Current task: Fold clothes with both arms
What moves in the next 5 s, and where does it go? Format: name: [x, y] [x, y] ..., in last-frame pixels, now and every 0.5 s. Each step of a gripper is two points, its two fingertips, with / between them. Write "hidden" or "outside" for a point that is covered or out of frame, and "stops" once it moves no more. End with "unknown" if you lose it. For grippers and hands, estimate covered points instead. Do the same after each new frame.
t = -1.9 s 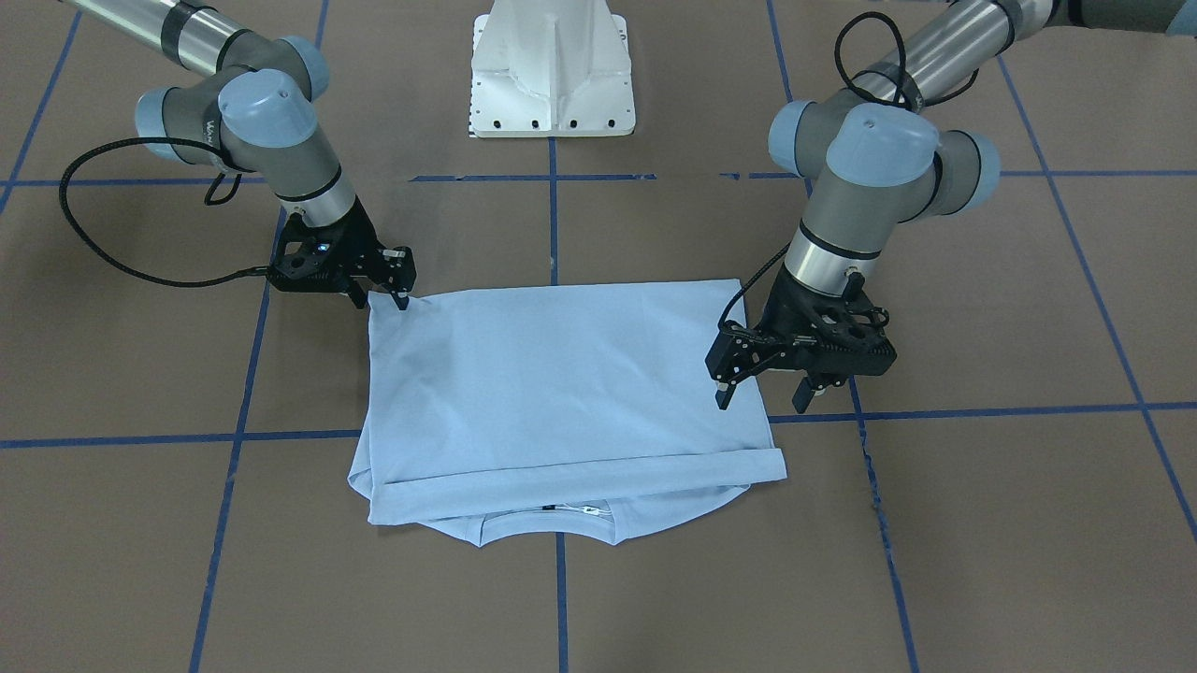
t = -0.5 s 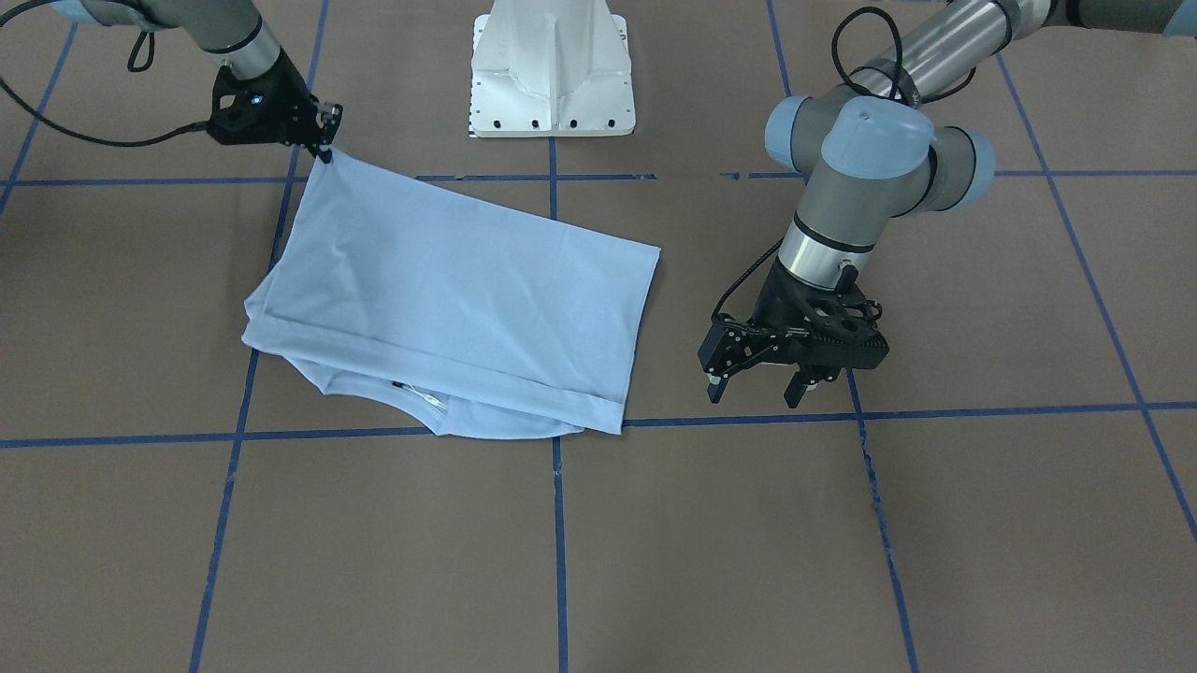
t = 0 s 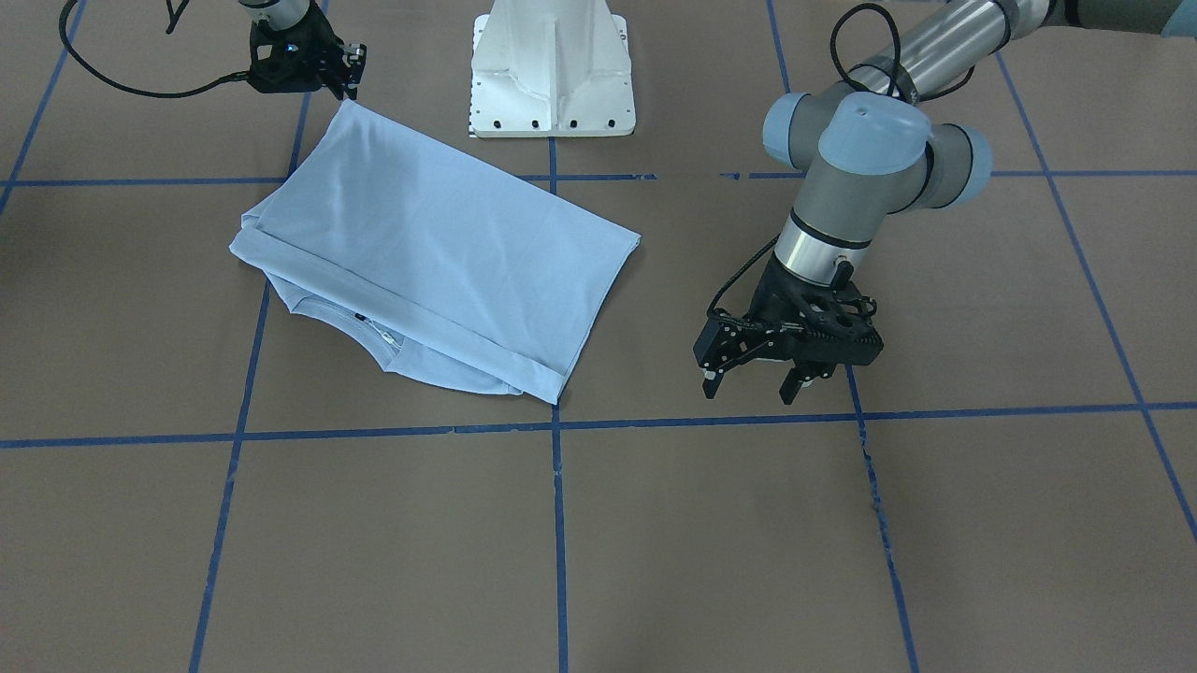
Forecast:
light blue T-shirt: [434, 258] [434, 258] [434, 258] [434, 258] [434, 258] [437, 260] [470, 282] [503, 304] [530, 335] [542, 373] [542, 382]
robot's left gripper: [779, 400]/[709, 394] [731, 339]/[666, 331] [669, 259]/[615, 265] [656, 228]/[607, 245] [650, 226]/[604, 244] [632, 233]/[604, 243] [621, 243]/[621, 243] [670, 306]/[670, 306] [703, 410]/[702, 410] [676, 505]/[675, 505] [670, 528]/[661, 530]
robot's right gripper: [353, 97]/[345, 98] [355, 152]/[307, 154] [350, 206]/[288, 216] [351, 238]/[283, 245] [363, 237]/[294, 244] stops

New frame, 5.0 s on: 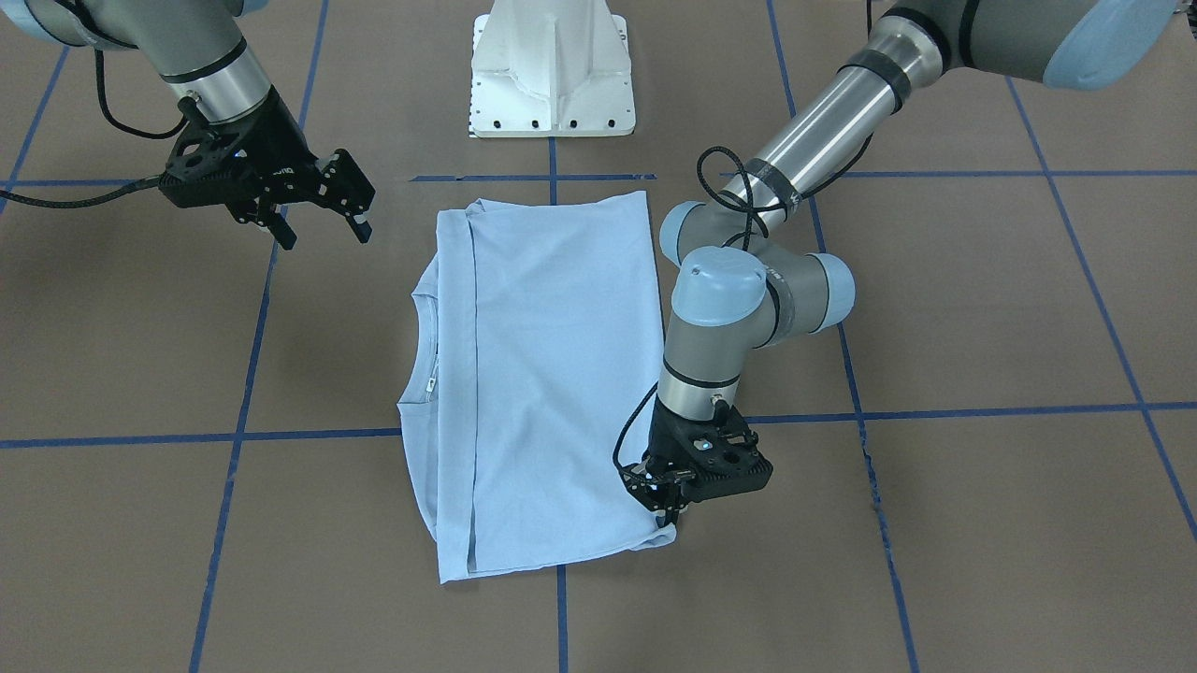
robot's left gripper: [673, 529]/[659, 532] [718, 503]/[650, 507] [756, 426]/[683, 421] [755, 403]/[682, 396] stops
robot's right gripper: [365, 242]/[296, 248] [394, 261]/[323, 264] [467, 268]/[397, 271] [501, 236]/[440, 246] [508, 219]/[464, 230] [495, 218]/[458, 230] [483, 221]/[451, 232] [468, 226]/[465, 227] [466, 223]/[463, 224] [475, 218]/[458, 224] [474, 215]/[450, 223]

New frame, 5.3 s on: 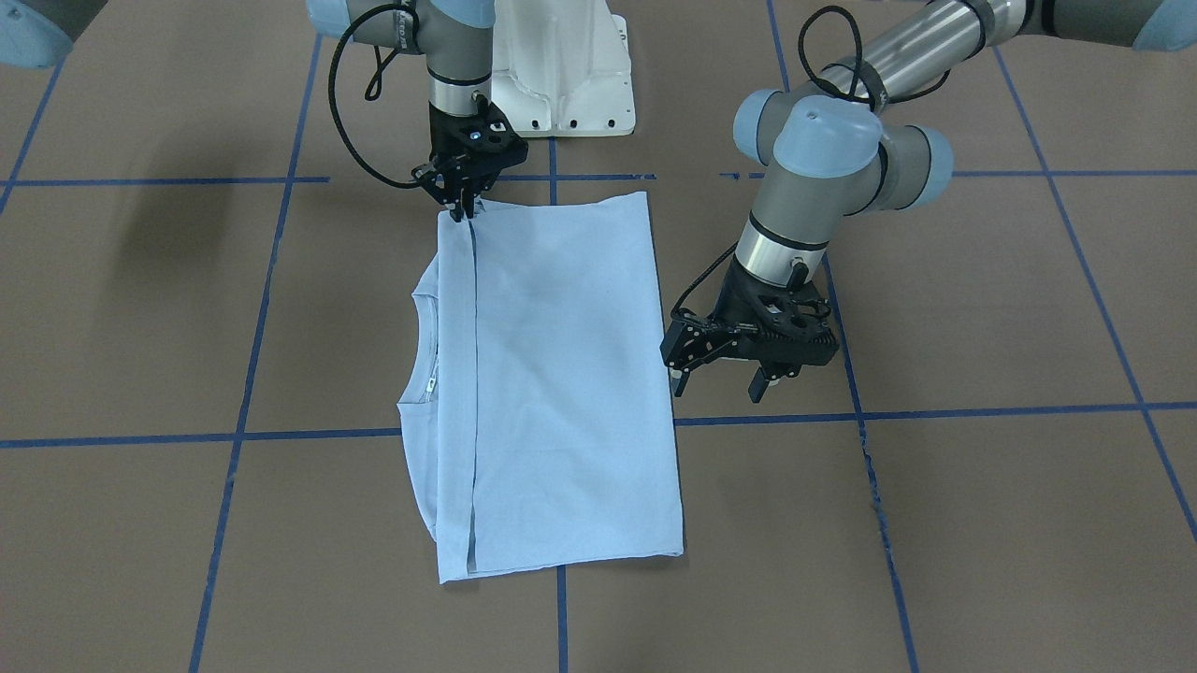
light blue T-shirt: [542, 383] [542, 383] [539, 379] [530, 373] [519, 367] [509, 362] stops
robot's left gripper: [749, 399]/[678, 392] [748, 399]/[677, 392] [747, 399]/[677, 392] [748, 404]/[678, 396] [744, 407]/[674, 399] [736, 402]/[667, 392] [720, 388]/[648, 373] [712, 382]/[640, 364] stops
robot's right gripper: [469, 216]/[452, 222] [458, 219]/[457, 220] [420, 221]/[419, 221] [371, 198]/[368, 198] [407, 214]/[363, 216] [443, 250]/[375, 254] [436, 281]/[369, 289] [429, 279]/[365, 289] [409, 264]/[345, 272] stops

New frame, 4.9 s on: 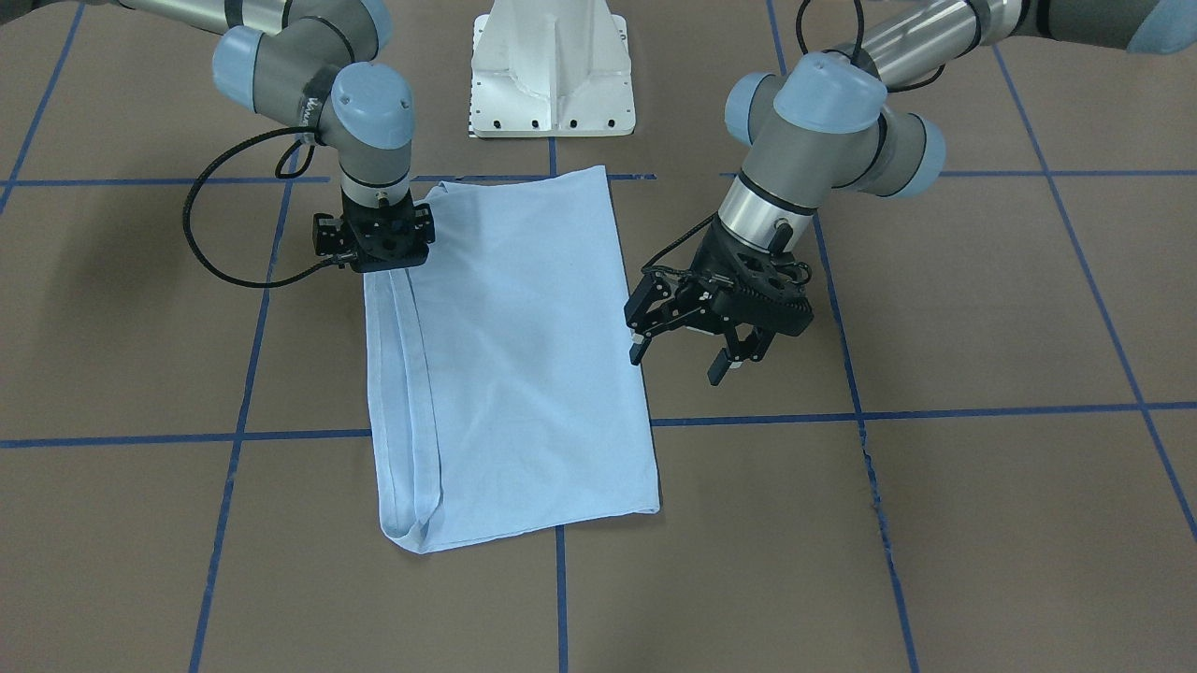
robot's left gripper: [708, 381]/[635, 362] [705, 380]/[633, 360] [703, 380]/[631, 359] [702, 380]/[631, 359] [706, 381]/[634, 361] [681, 331]/[618, 321] [646, 225]/[594, 235] [621, 180]/[574, 196] [611, 171]/[567, 186] [605, 175]/[571, 186] [590, 179]/[581, 182]
robot's right gripper: [406, 256]/[344, 264] [401, 261]/[338, 268] [386, 273]/[322, 281] [346, 295]/[280, 302] [378, 312]/[307, 322] [416, 290]/[346, 307] [429, 246]/[358, 260] stops

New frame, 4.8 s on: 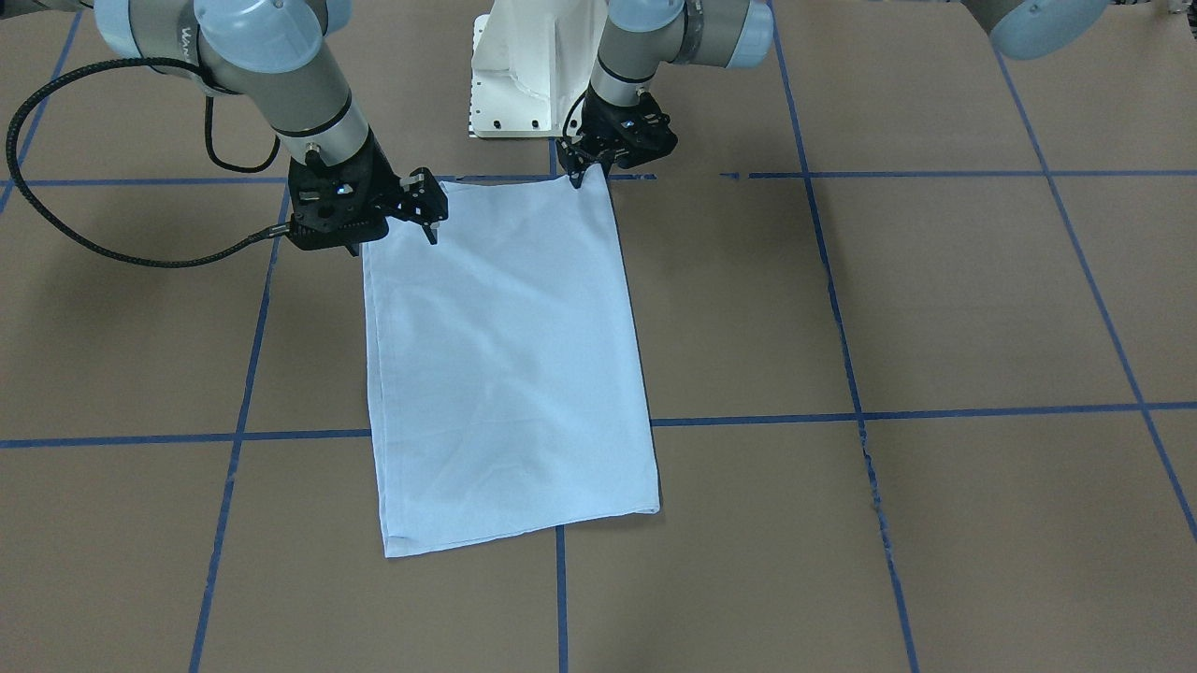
robot's left gripper: [597, 177]/[575, 184] [588, 179]/[586, 180] [596, 166]/[595, 166] [597, 162]/[595, 162] [592, 159]/[590, 159] stops
robot's right gripper: [431, 240]/[359, 251] [430, 240]/[359, 251] [446, 232]/[379, 231] [479, 209]/[421, 194] [480, 200]/[428, 182] [469, 202]/[418, 182] [463, 202]/[412, 182] [466, 201]/[415, 181] [463, 201]/[422, 185] [463, 200]/[425, 186] [451, 197]/[446, 196]

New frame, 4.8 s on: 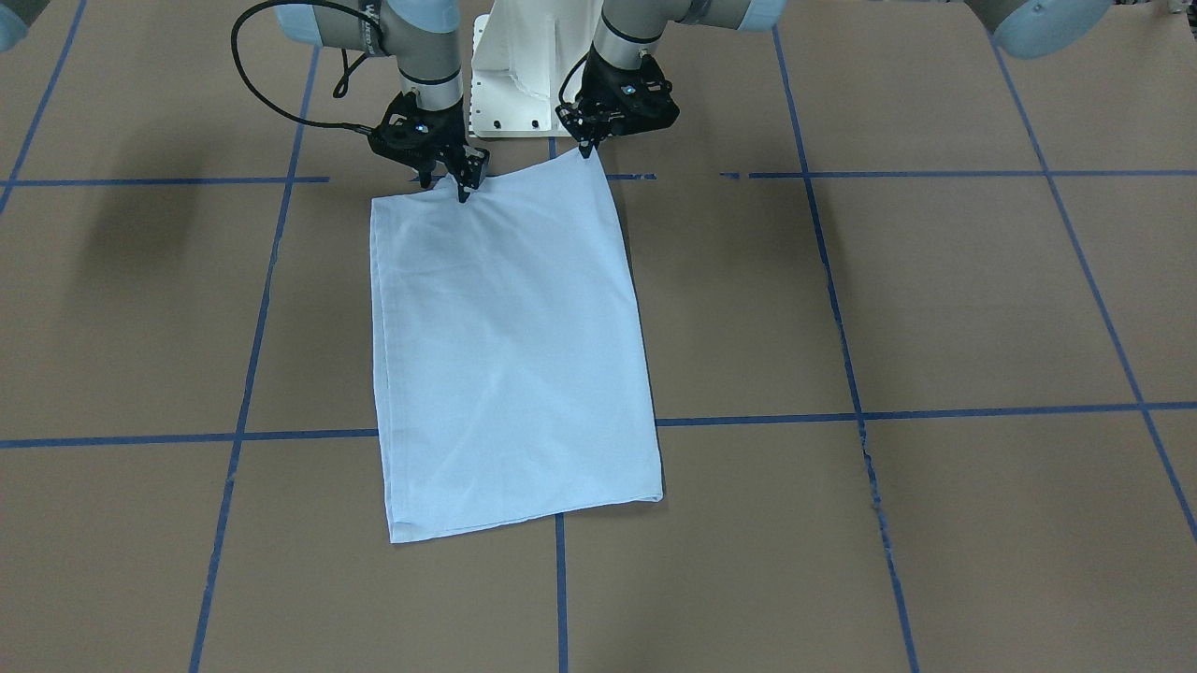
light blue T-shirt: [511, 348] [519, 329] [528, 310] [537, 292] [541, 296] [544, 302] [544, 332] [544, 362] stops
robot's left gripper: [586, 155]/[584, 155] [585, 154]/[583, 155] [592, 148]/[591, 148] [604, 93]/[602, 93] [609, 73]/[607, 73] [621, 149]/[618, 149] [633, 238]/[631, 238] [666, 386]/[662, 387] [734, 461]/[679, 474] [762, 446]/[695, 456] [773, 437]/[706, 445]
robot's right gripper: [456, 199]/[437, 192] [455, 197]/[452, 195] [469, 183]/[465, 182] [482, 140]/[479, 140] [495, 125]/[492, 124] [498, 194]/[495, 194] [502, 282]/[498, 282] [487, 410]/[482, 408] [476, 475]/[423, 457] [493, 439]/[426, 417] [500, 405]/[431, 390]

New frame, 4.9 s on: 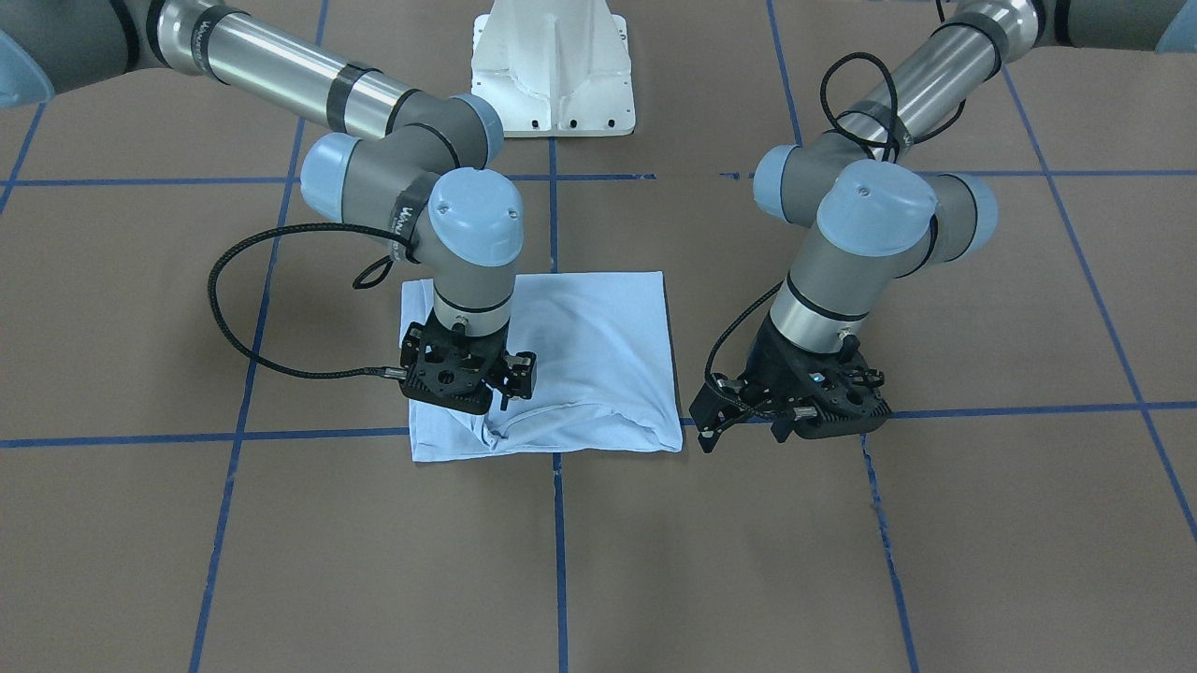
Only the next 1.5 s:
robot's right gripper: [500, 404]/[432, 388] [491, 411]/[423, 399] [468, 412]/[400, 403] [410, 438]/[338, 433]

